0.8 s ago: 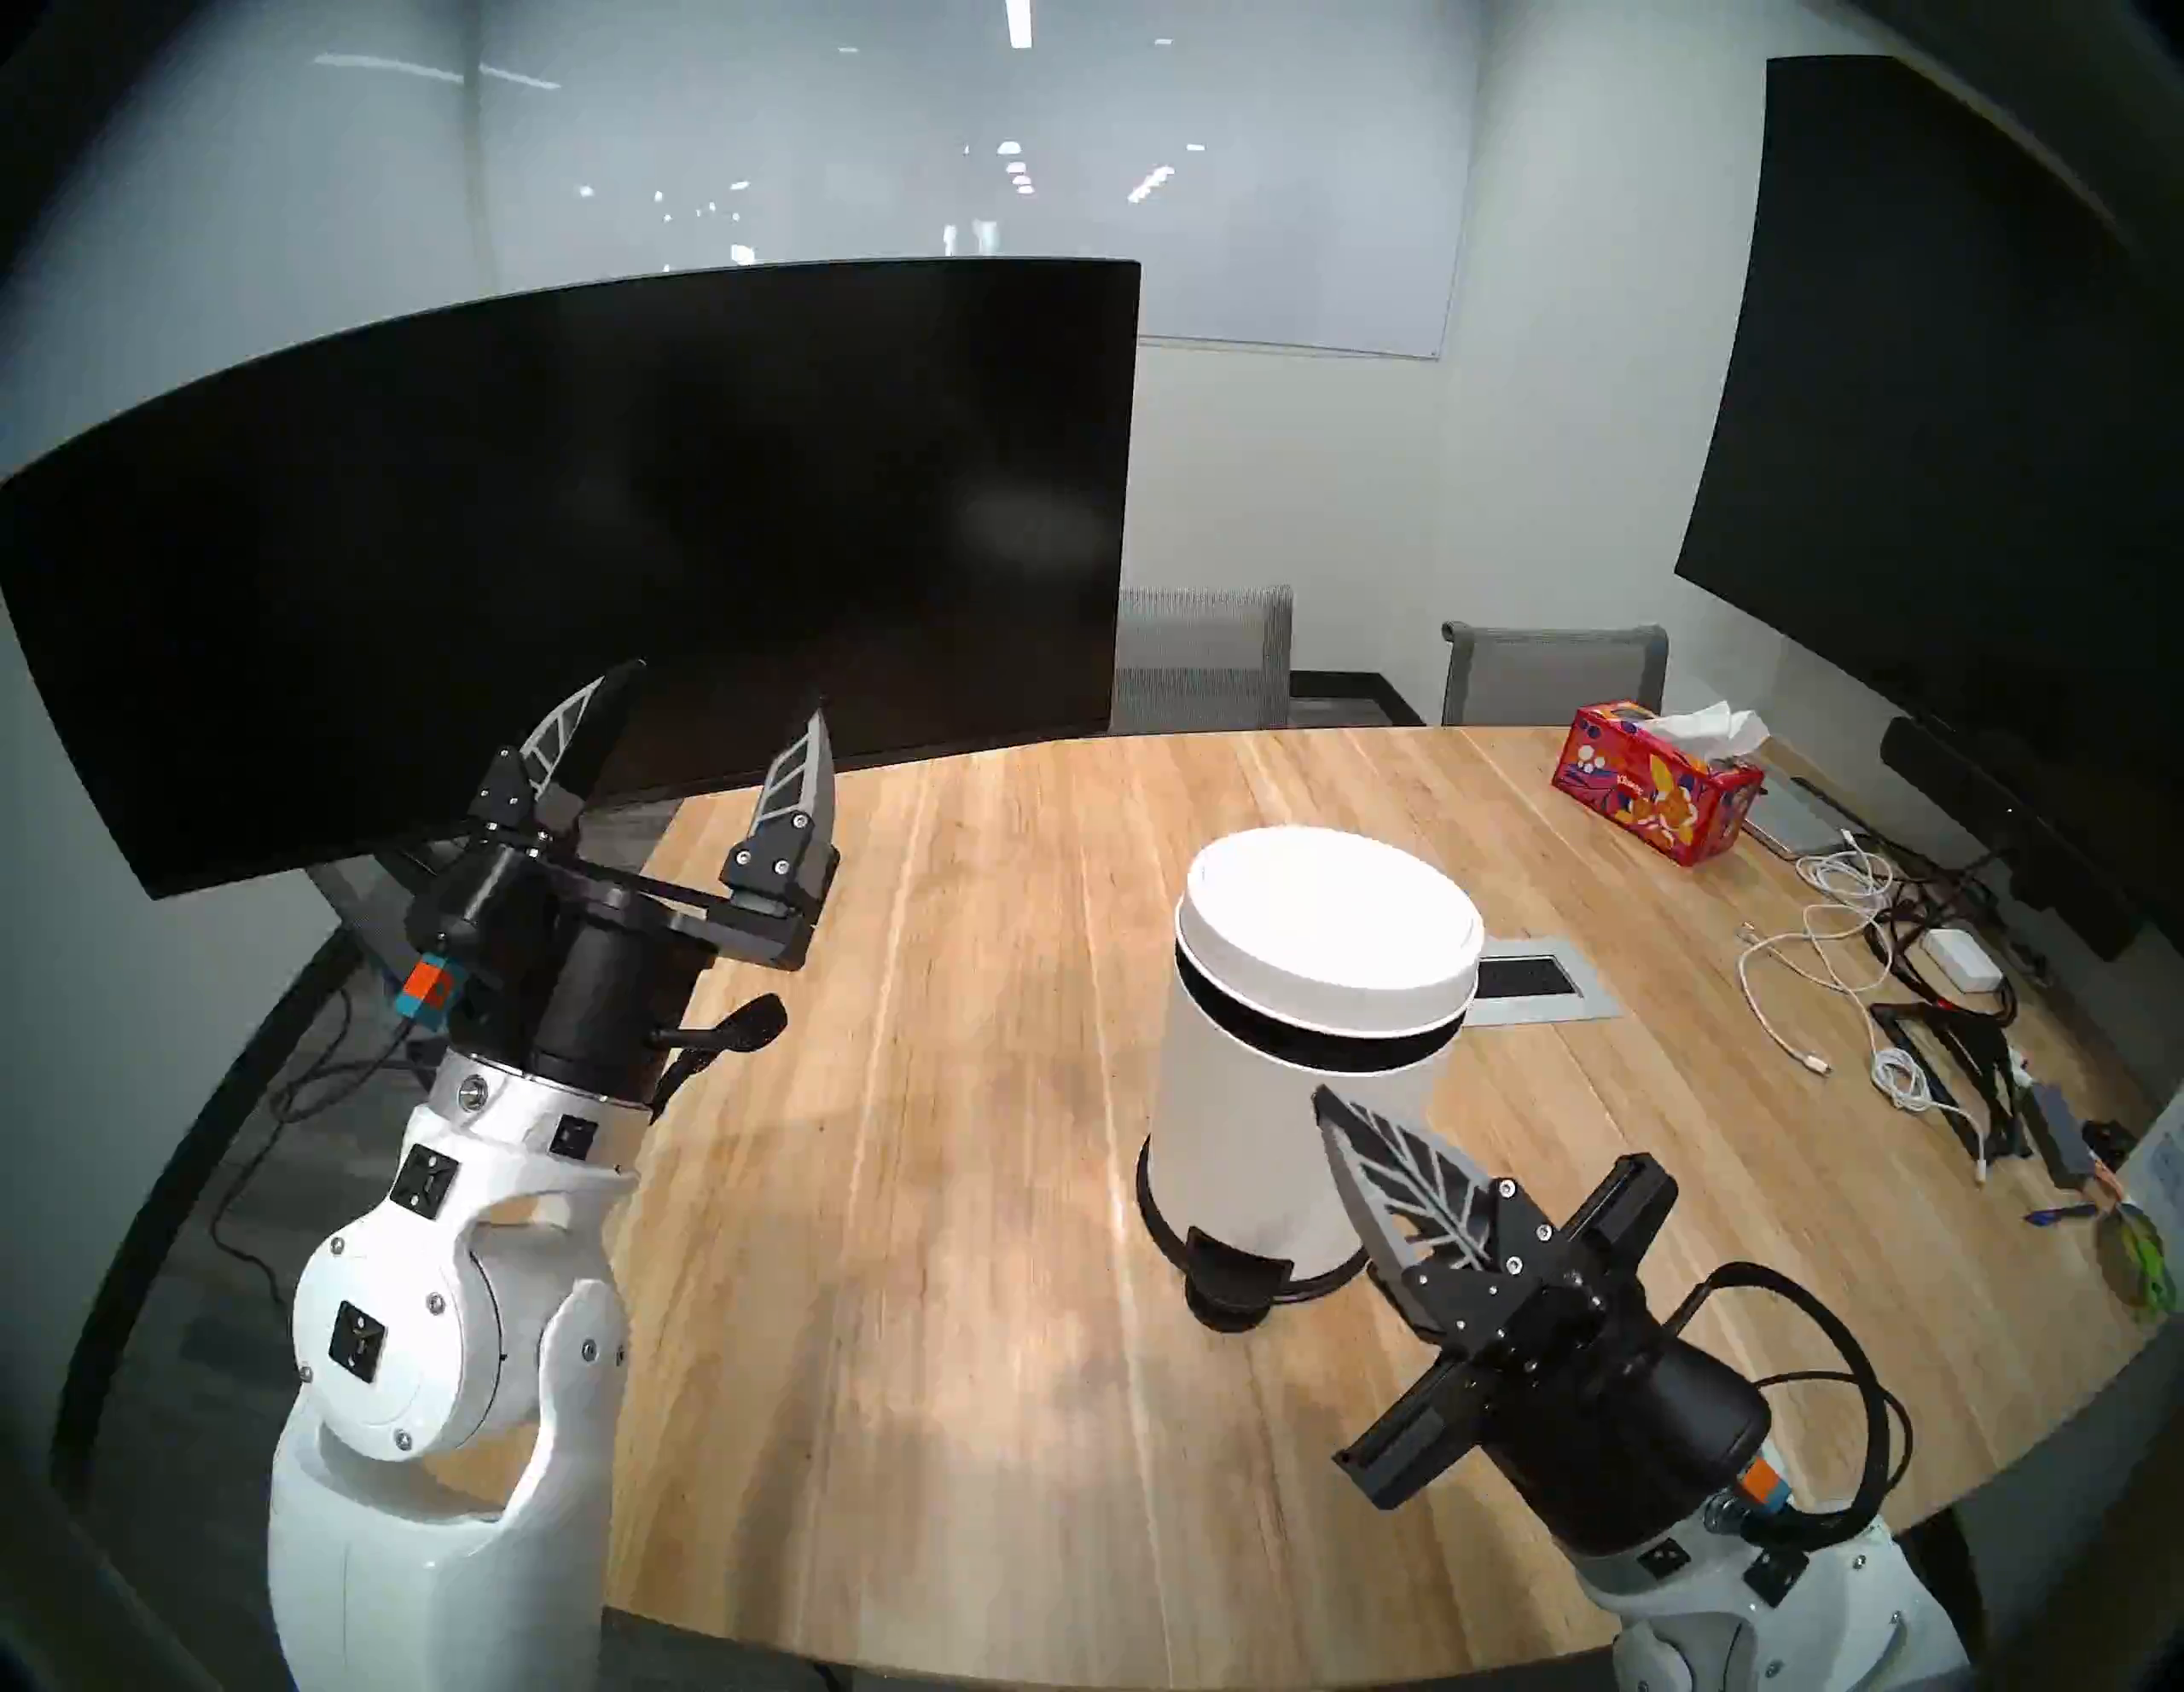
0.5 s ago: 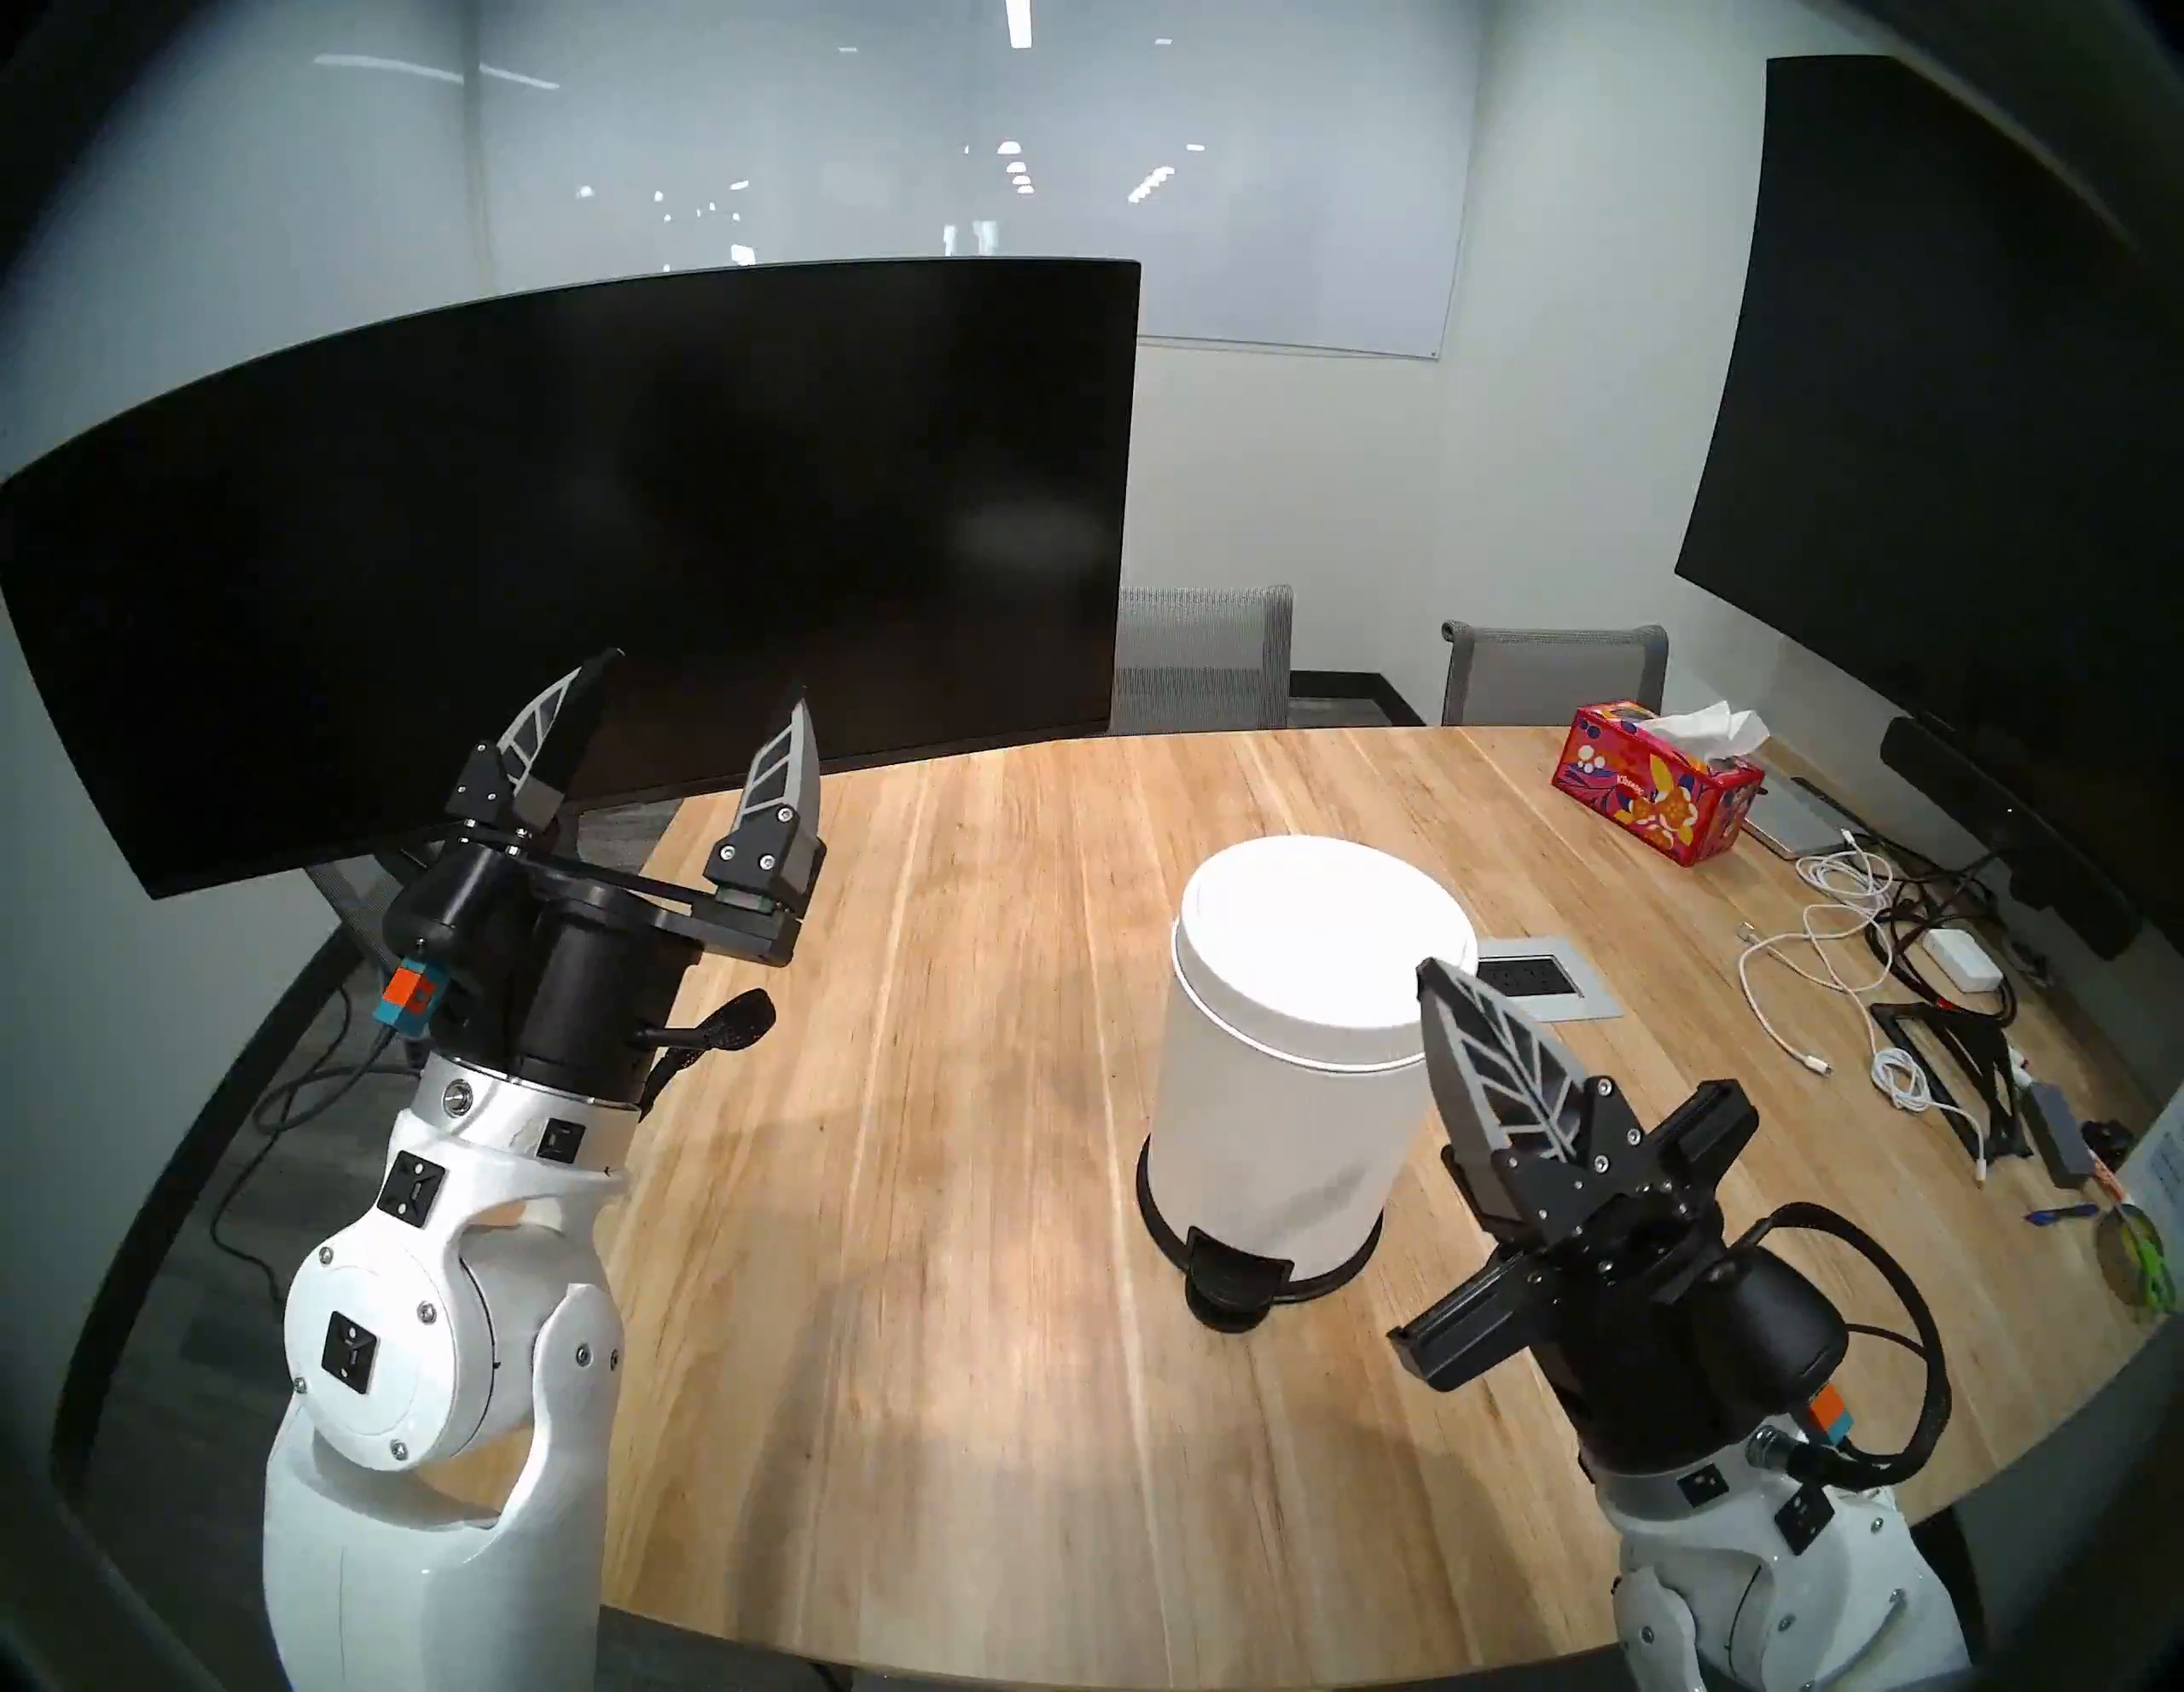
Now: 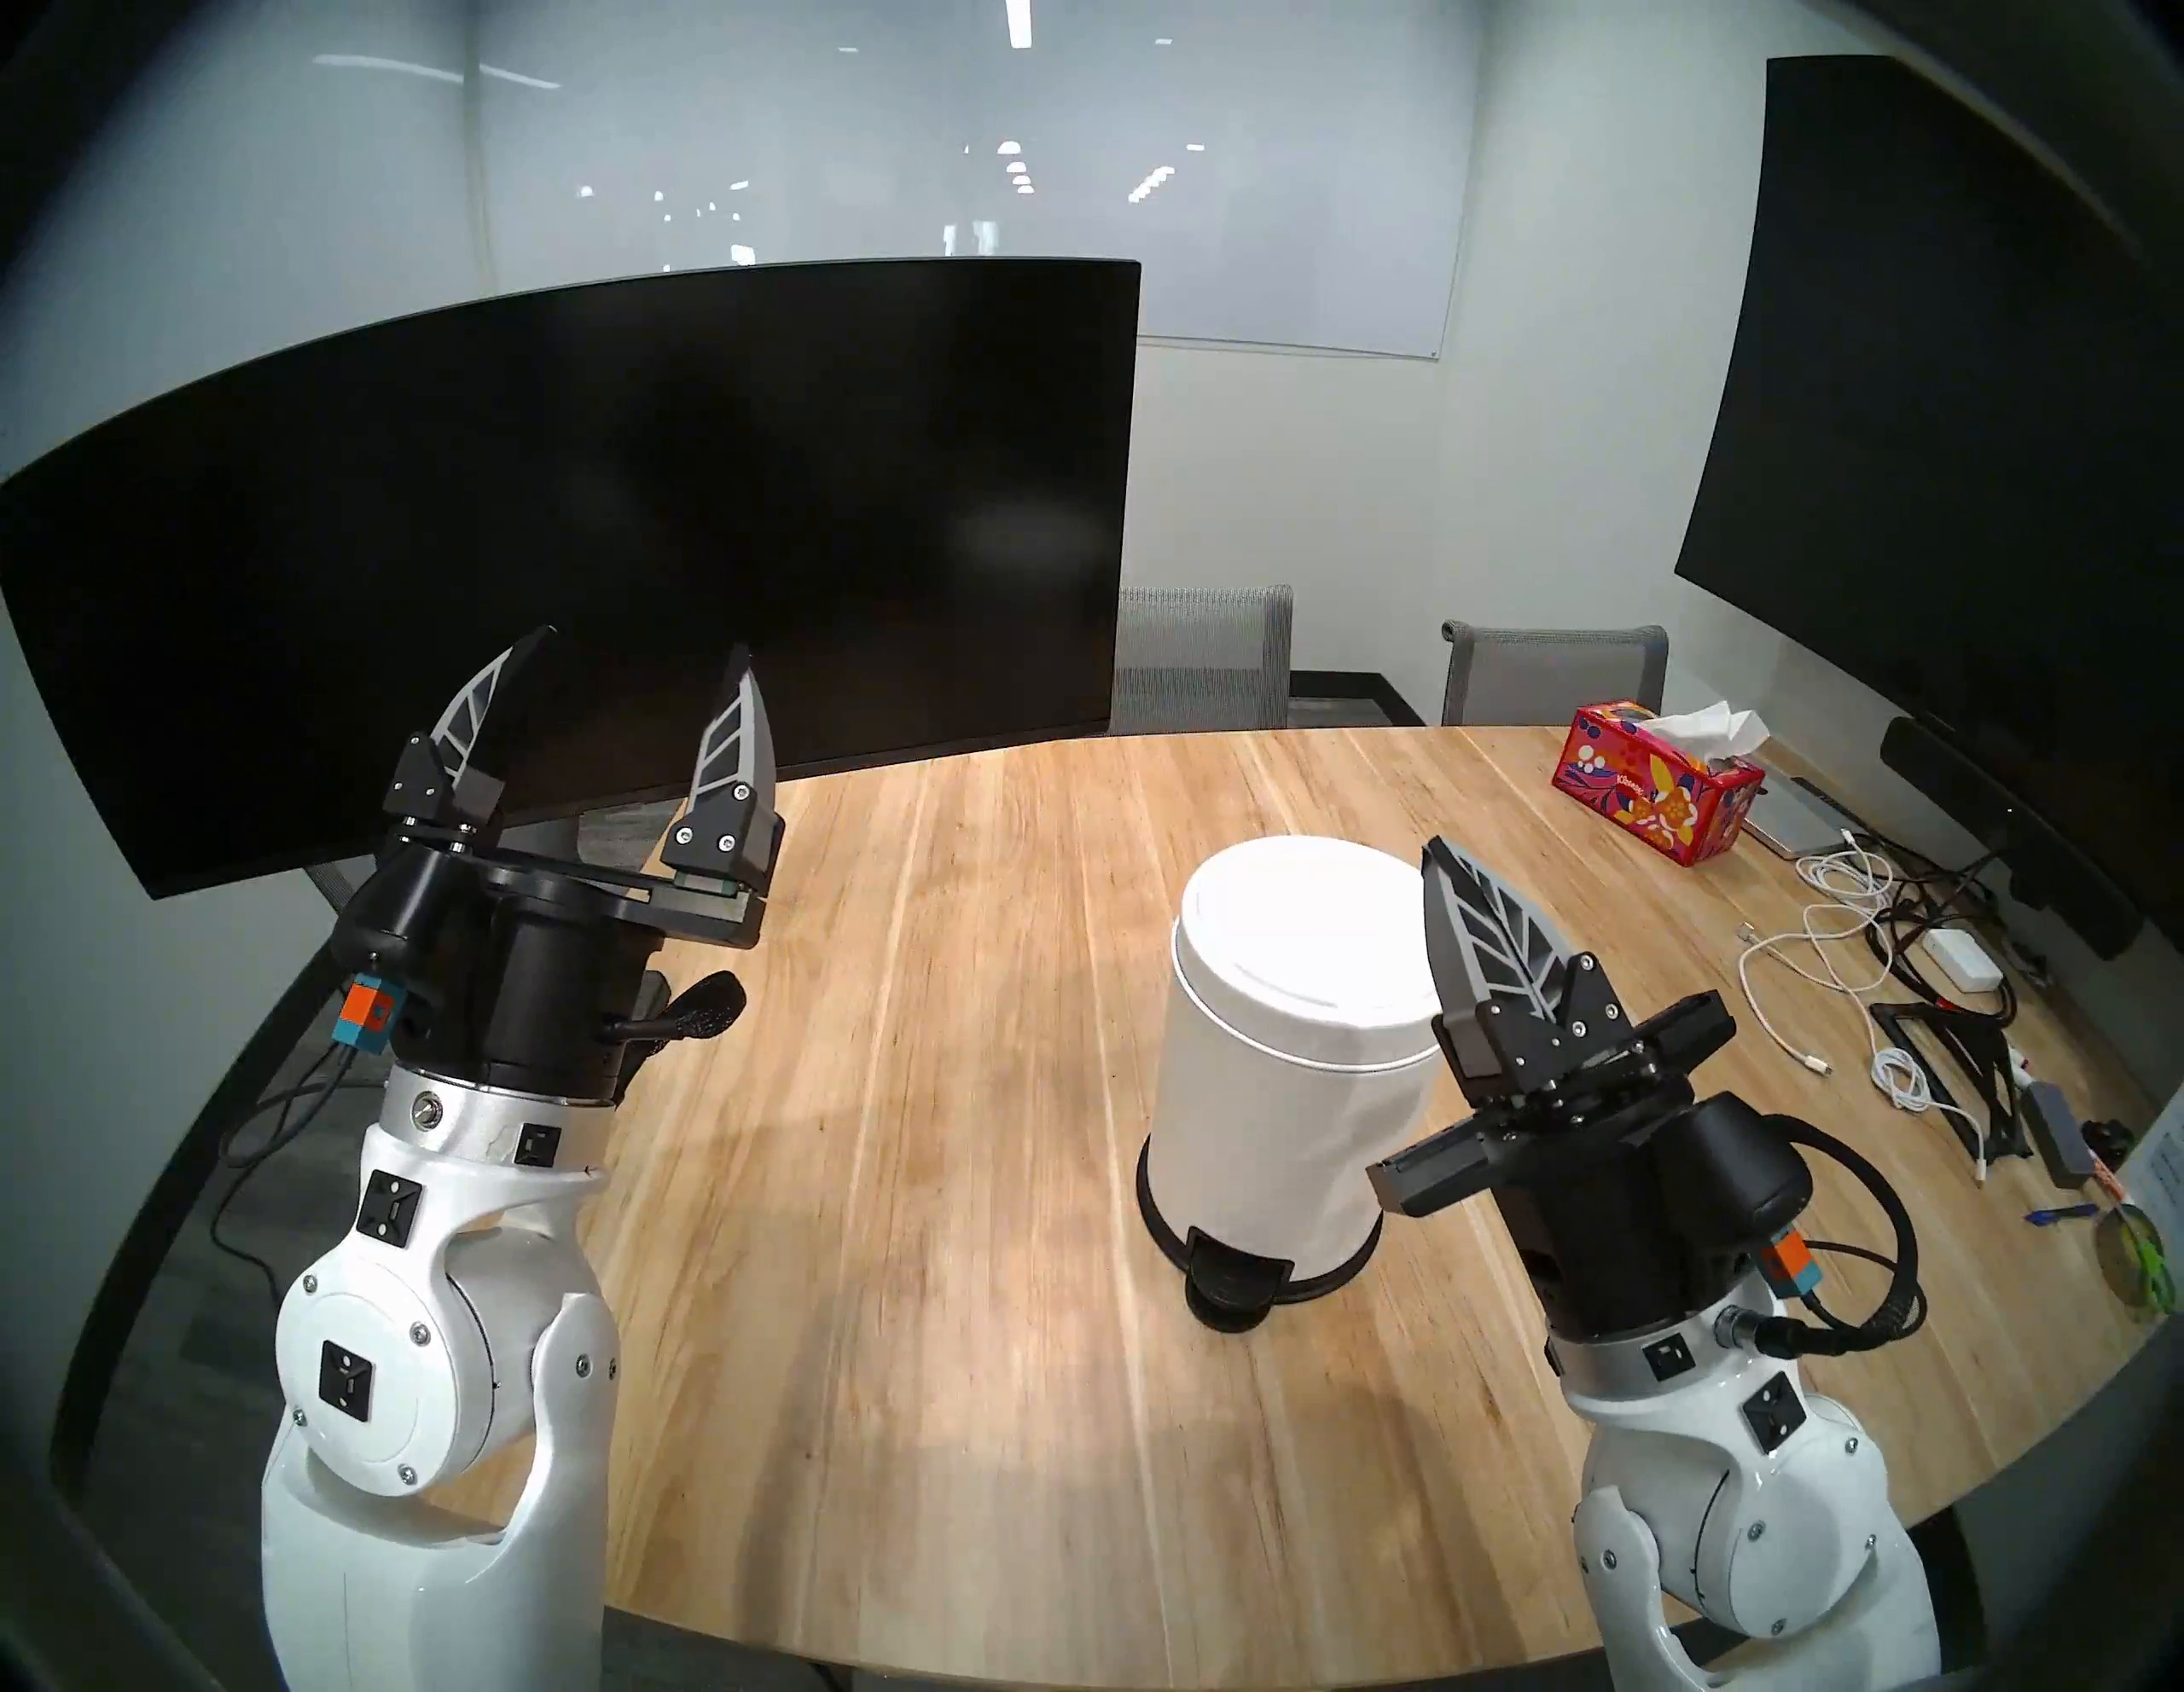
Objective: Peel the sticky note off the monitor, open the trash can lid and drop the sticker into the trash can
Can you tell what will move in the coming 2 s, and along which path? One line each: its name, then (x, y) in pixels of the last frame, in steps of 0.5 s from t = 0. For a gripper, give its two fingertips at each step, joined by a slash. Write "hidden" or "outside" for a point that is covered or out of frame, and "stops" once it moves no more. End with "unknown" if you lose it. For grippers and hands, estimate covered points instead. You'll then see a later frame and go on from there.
robot's right gripper: (1437, 849)/(1430, 851) (1423, 818)/(1417, 820) (1423, 805)/(1417, 807) stops

